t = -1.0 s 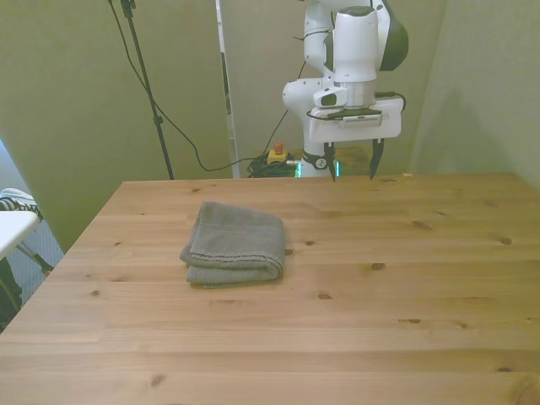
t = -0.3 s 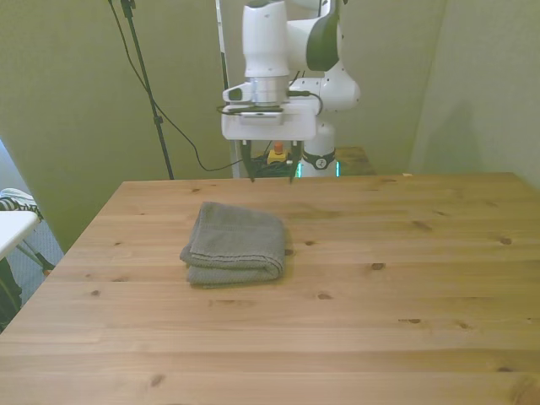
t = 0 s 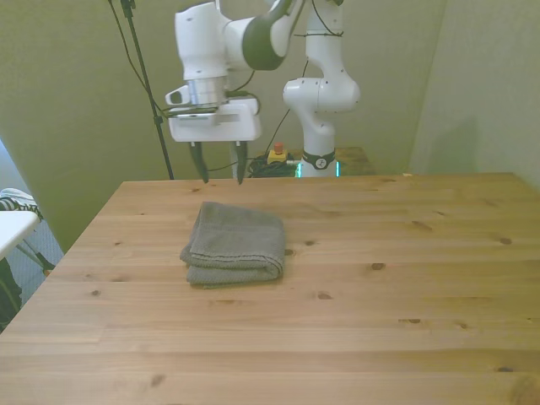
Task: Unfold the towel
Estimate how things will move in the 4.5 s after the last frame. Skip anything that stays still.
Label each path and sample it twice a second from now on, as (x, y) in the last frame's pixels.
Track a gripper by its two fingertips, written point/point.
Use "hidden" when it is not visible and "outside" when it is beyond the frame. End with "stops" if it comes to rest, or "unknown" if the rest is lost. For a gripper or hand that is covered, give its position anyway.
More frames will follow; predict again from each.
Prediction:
gray towel: (235, 244) (235, 244) (235, 244) (235, 244) (236, 244) (241, 245) (247, 246) (256, 247) (277, 248) (299, 250)
gripper: (207, 179)/(239, 181) (185, 208)/(211, 202) (195, 217)/(221, 204) (195, 219)/(217, 207) (201, 218)/(213, 212) (204, 210)/(205, 210) (224, 191)/(224, 191) (311, 197)/(311, 197) (371, 197)/(371, 197) (370, 201)/(371, 201)

